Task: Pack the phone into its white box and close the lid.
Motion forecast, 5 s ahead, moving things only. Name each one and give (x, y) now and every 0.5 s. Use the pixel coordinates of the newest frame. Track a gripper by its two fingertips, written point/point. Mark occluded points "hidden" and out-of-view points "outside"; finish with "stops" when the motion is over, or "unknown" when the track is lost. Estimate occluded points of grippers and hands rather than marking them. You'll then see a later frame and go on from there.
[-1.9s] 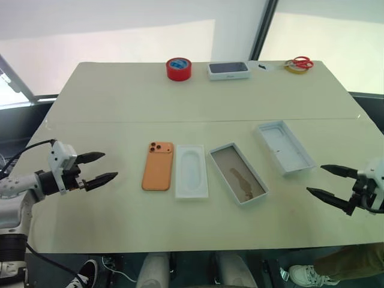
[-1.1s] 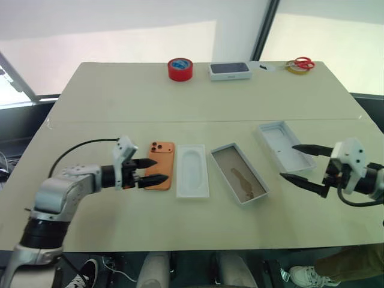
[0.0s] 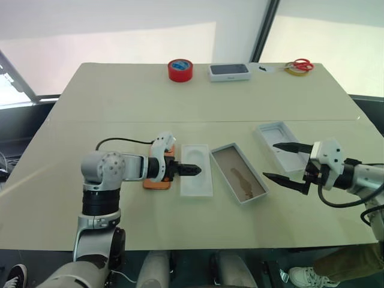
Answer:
white insert tray: (196, 170) (198, 171) (201, 171) (202, 166) (201, 152) (200, 138) (205, 148) (224, 156) (227, 162) (223, 162) (224, 164)
white box base with brown interior: (239, 174) (240, 174) (243, 174) (243, 172) (240, 166) (236, 161) (229, 164) (227, 164) (227, 164) (224, 166) (224, 166)
left gripper: (200, 169)/(201, 171) (198, 167)/(198, 169) (194, 169)/(192, 170) (192, 165)/(191, 166) (191, 152)/(190, 153) (190, 139)/(189, 140) (193, 147)/(192, 149) (212, 155)/(211, 157) (220, 156)/(217, 158) (169, 134)/(177, 141) (165, 142)/(172, 152)
right gripper: (273, 145)/(263, 173) (272, 144)/(261, 171) (271, 149)/(261, 177) (262, 163)/(255, 187) (246, 173)/(241, 187) (229, 183)/(227, 187) (229, 169)/(227, 190) (268, 148)/(260, 166) (262, 146)/(254, 166) (227, 158)/(226, 160) (227, 185)/(226, 187)

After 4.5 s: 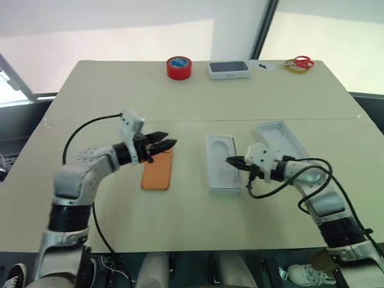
orange phone: (159, 166) (159, 166) (159, 166) (159, 166) (159, 166) (159, 166) (158, 162) (156, 160) (155, 158) (161, 151) (169, 144)
left gripper: (169, 134)/(177, 141) (165, 142)/(172, 152) (165, 140)/(173, 150) (163, 142)/(172, 151) (146, 154)/(145, 156) (153, 162)/(149, 164) (161, 162)/(156, 165) (161, 160)/(158, 163) (160, 158)/(157, 160) (165, 151)/(162, 154) (174, 144)/(171, 146)
right gripper: (227, 158)/(226, 160) (227, 185)/(226, 187) (217, 158)/(217, 160) (215, 163)/(215, 165) (179, 148)/(179, 149) (172, 162)/(172, 164) (171, 162)/(171, 164) (170, 163)/(170, 165) (174, 142)/(171, 164) (220, 184)/(224, 208) (220, 184)/(220, 187)

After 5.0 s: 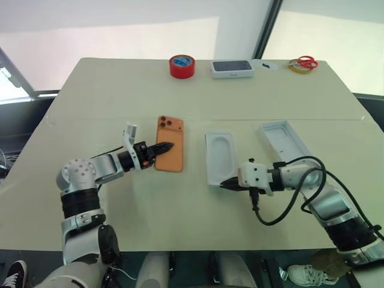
orange phone: (169, 144) (179, 129) (194, 148) (204, 156) (207, 156) (224, 158) (241, 160) (250, 161) (249, 160) stops
white insert tray: (221, 159) (201, 155) (203, 156) (203, 156) (207, 156) (224, 158) (241, 160) (250, 161) (249, 161) stops
white box base with brown interior: (221, 161) (201, 157) (204, 158) (204, 158) (207, 158) (224, 160) (241, 162) (251, 163) (249, 162) stops
left gripper: (174, 144)/(171, 146) (184, 129)/(181, 131) (198, 148)/(195, 151) (204, 146)/(199, 150) (192, 144)/(189, 147) (208, 149)/(206, 151) (223, 154)/(223, 156) (229, 155)/(231, 158) (212, 146)/(216, 157) (195, 137)/(202, 155) (185, 143)/(188, 169)
right gripper: (220, 184)/(220, 187) (199, 175)/(199, 184) (229, 148)/(226, 169) (226, 142)/(223, 163) (227, 144)/(224, 163) (243, 151)/(241, 164) (258, 158)/(257, 164) (267, 161)/(268, 164) (268, 158)/(271, 161) (269, 155)/(275, 158) (266, 158)/(272, 161)

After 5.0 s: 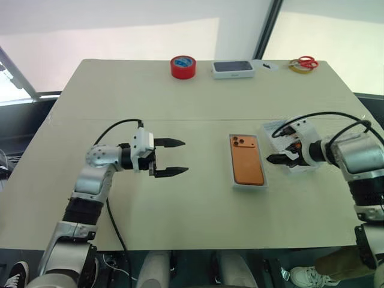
white box base with brown interior: (247, 162) (247, 162) (247, 162) (247, 162) (247, 162) (248, 162) (249, 162) (251, 163) (251, 163) (253, 163) (255, 163)
white box lid with orange phone picture: (290, 148) (289, 147) (284, 136) (240, 144) (211, 152) (221, 150) (230, 152) (239, 158) (242, 159) (250, 159) (255, 160)
left gripper: (185, 143)/(188, 169) (184, 146)/(191, 172) (187, 153)/(188, 155) (193, 150)/(194, 152) (198, 149)/(199, 151) (210, 153)/(211, 154) (224, 149)/(225, 151) (235, 152)/(236, 154) (220, 148)/(221, 149) (228, 151)/(230, 153) (240, 147)/(241, 149)
right gripper: (266, 158)/(272, 161) (275, 162)/(278, 164) (275, 149)/(278, 151) (240, 161)/(241, 163) (212, 167)/(214, 169) (218, 155)/(219, 157) (232, 153)/(233, 155) (272, 142)/(275, 146) (268, 150)/(269, 152) (268, 152)/(270, 154) (273, 151)/(274, 153)

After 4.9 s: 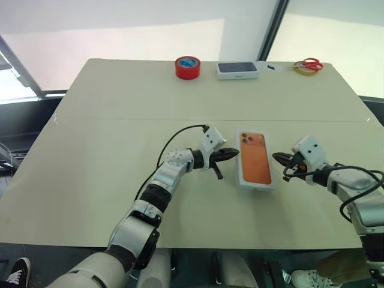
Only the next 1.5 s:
left gripper: (238, 151)/(239, 152) (247, 135)/(248, 137) (233, 149)/(240, 158) (171, 140)/(182, 158)
right gripper: (272, 154)/(274, 156) (273, 140)/(274, 142) (262, 157)/(257, 164) (283, 151)/(271, 174)

